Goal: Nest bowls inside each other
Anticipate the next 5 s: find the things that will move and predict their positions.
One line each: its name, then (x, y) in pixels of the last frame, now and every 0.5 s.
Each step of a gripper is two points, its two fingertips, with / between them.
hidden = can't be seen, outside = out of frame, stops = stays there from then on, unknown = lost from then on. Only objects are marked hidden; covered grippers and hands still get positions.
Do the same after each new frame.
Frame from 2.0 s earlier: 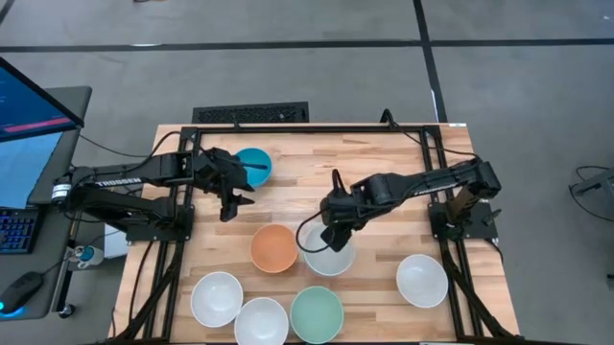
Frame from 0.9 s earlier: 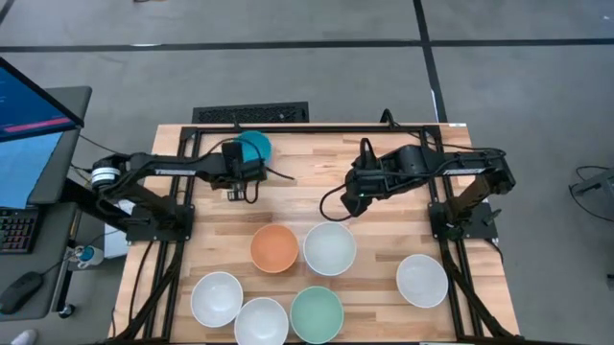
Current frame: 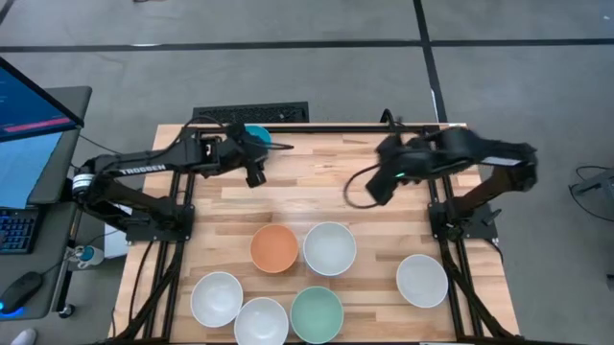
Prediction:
blue bowl: (251, 144) (251, 143) (250, 144) (250, 144) (251, 144) (252, 146) (254, 149) (293, 152) (316, 218) (323, 232) (331, 245)
robot's left gripper: (261, 143)/(266, 156) (253, 141)/(258, 154) (251, 154)/(252, 166) (257, 156)/(258, 167) (257, 159)/(257, 164) (259, 160)/(259, 161) (260, 171)/(260, 171) (284, 178)/(284, 178) (290, 233)/(290, 233) (302, 245)/(302, 245) (305, 255)/(305, 255)
robot's right gripper: (374, 177)/(383, 169) (409, 161)/(421, 155) (409, 162)/(422, 156) (409, 162)/(422, 156) (409, 162)/(422, 157) (409, 163)/(422, 158) (409, 164)/(422, 158) (418, 161)/(427, 156) (418, 161)/(427, 157) (404, 174)/(414, 170) (399, 183)/(409, 179)

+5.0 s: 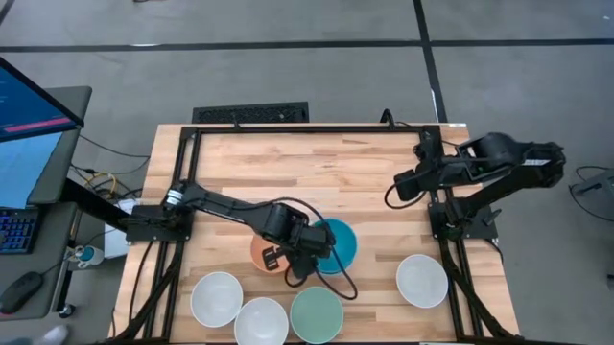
orange bowl: (274, 248) (274, 248) (274, 248) (274, 248) (274, 248) (274, 248) (274, 248) (271, 250) (265, 251) (258, 250) (263, 244)
robot's left gripper: (305, 255)/(305, 255) (307, 255)/(306, 255) (306, 256)/(304, 257) (301, 237)/(294, 245) (289, 215)/(285, 225) (267, 218)/(265, 228) (265, 223)/(264, 233) (264, 228)/(263, 238) (266, 228)/(266, 236) (263, 230)/(263, 230) (263, 219)/(263, 219)
robot's right gripper: (399, 183)/(409, 179) (400, 182)/(409, 179) (400, 182)/(409, 179) (400, 185)/(409, 181) (400, 189)/(409, 186) (400, 190)/(410, 186) (398, 190)/(408, 187) (394, 200)/(407, 196) (393, 223)/(406, 217) (421, 267)/(426, 262) (456, 275)/(463, 272)

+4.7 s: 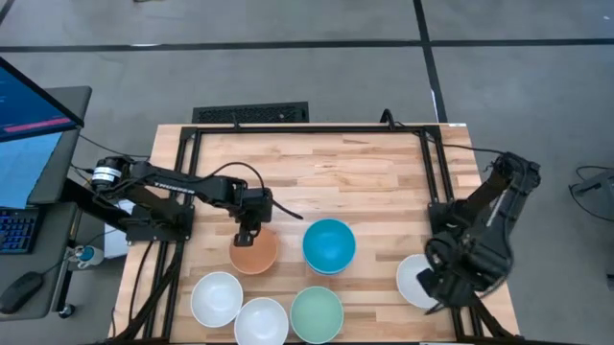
orange bowl: (254, 249) (269, 241) (295, 241) (325, 243) (323, 240) (325, 247) stops
white bowl: (422, 281) (422, 281) (422, 281) (422, 281) (422, 281) (422, 281) (422, 281) (422, 281) (421, 281) (416, 279) (398, 272)
robot's left gripper: (258, 229)/(258, 229) (275, 215)/(275, 215) (320, 220)/(320, 220) (333, 222)/(333, 222) (335, 216)/(334, 218) (330, 221)/(327, 229) (327, 222)/(326, 225) (325, 216)/(321, 227) (311, 211)/(306, 222) (290, 183)/(289, 186) (268, 186)/(268, 187)
robot's right gripper: (446, 272)/(449, 270) (450, 272)/(460, 268) (439, 267)/(454, 264) (437, 267)/(452, 264) (434, 268)/(449, 266) (435, 266)/(452, 263) (434, 268)/(450, 265) (429, 264)/(445, 261) (429, 269)/(443, 265) (431, 272)/(437, 270) (422, 270)/(423, 269)

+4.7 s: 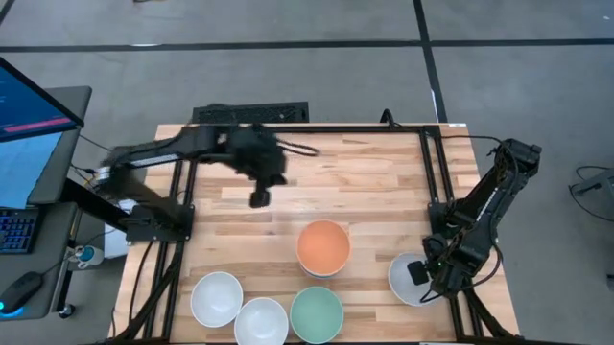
white bowl: (414, 279) (387, 267) (359, 255) (332, 244) (322, 246) (320, 247) (323, 250) stops
robot's left gripper: (286, 182)/(286, 183) (257, 193)/(257, 194) (240, 216)/(240, 217) (219, 232)/(219, 234) (212, 254)/(211, 256) (206, 271)/(205, 273) (209, 271)/(208, 273) (209, 273)/(208, 276) (210, 273)/(209, 275) (209, 270)/(208, 273) (208, 267)/(208, 270)
robot's right gripper: (431, 272)/(432, 272) (411, 259)/(412, 259) (376, 229)/(377, 229) (349, 237)/(350, 237) (339, 240)/(342, 239) (334, 245)/(341, 244) (342, 253)/(355, 250) (340, 250)/(353, 247) (341, 242)/(355, 239) (337, 243)/(351, 240) (347, 225)/(361, 221)

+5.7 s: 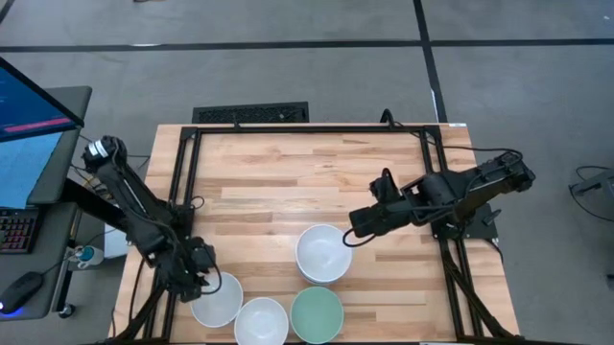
white bowl: (217, 299) (215, 295) (242, 270) (289, 250) (312, 246) (320, 249) (325, 253) (322, 251) stops
robot's left gripper: (209, 274)/(208, 285) (213, 276)/(213, 277) (245, 243)/(245, 243) (305, 230)/(305, 230) (321, 225)/(321, 225) (331, 229)/(331, 229) (333, 232)/(333, 232) (323, 230)/(323, 230) (328, 233)/(328, 234) (329, 224)/(327, 234) (328, 211)/(327, 220)
robot's right gripper: (359, 220)/(373, 216) (361, 221)/(376, 217) (384, 229)/(397, 225) (387, 251)/(399, 250) (379, 260)/(389, 260) stops

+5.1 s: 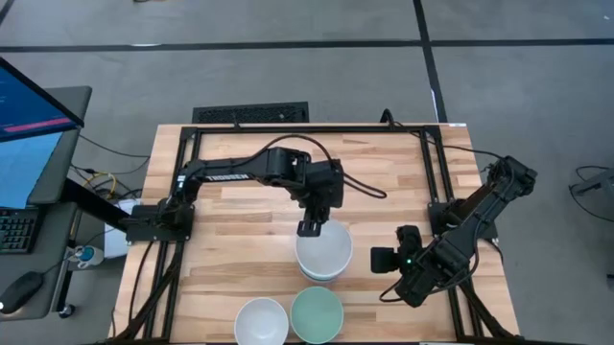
pale grey bowl: (322, 259) (322, 259) (322, 259) (322, 259) (321, 258) (318, 258) (315, 257) (309, 254) (303, 252) stops
white bowl: (323, 253) (323, 253) (323, 253) (323, 253) (322, 253) (319, 253) (316, 252) (310, 250) (304, 247) stops
white bowl: (323, 247) (323, 248) (323, 249) (323, 250) (322, 250) (319, 249) (316, 249) (310, 246) (304, 243) stops
robot's left gripper: (328, 212)/(327, 219) (330, 215)/(330, 216) (321, 204)/(321, 204) (292, 205)/(292, 205) (277, 216)/(277, 216) (284, 223)/(284, 223) (287, 225)/(287, 225) (285, 226)/(285, 226) (268, 225)/(268, 226) (262, 246)/(262, 247) (285, 292)/(285, 292)
robot's right gripper: (380, 257)/(388, 258) (380, 257)/(388, 258) (377, 268)/(383, 268) (368, 262)/(369, 262) (353, 260)/(353, 260) (352, 263)/(352, 263) (338, 263)/(338, 263) (330, 251)/(331, 251) (335, 259)/(335, 259) (334, 246)/(335, 246) (338, 229)/(339, 229)

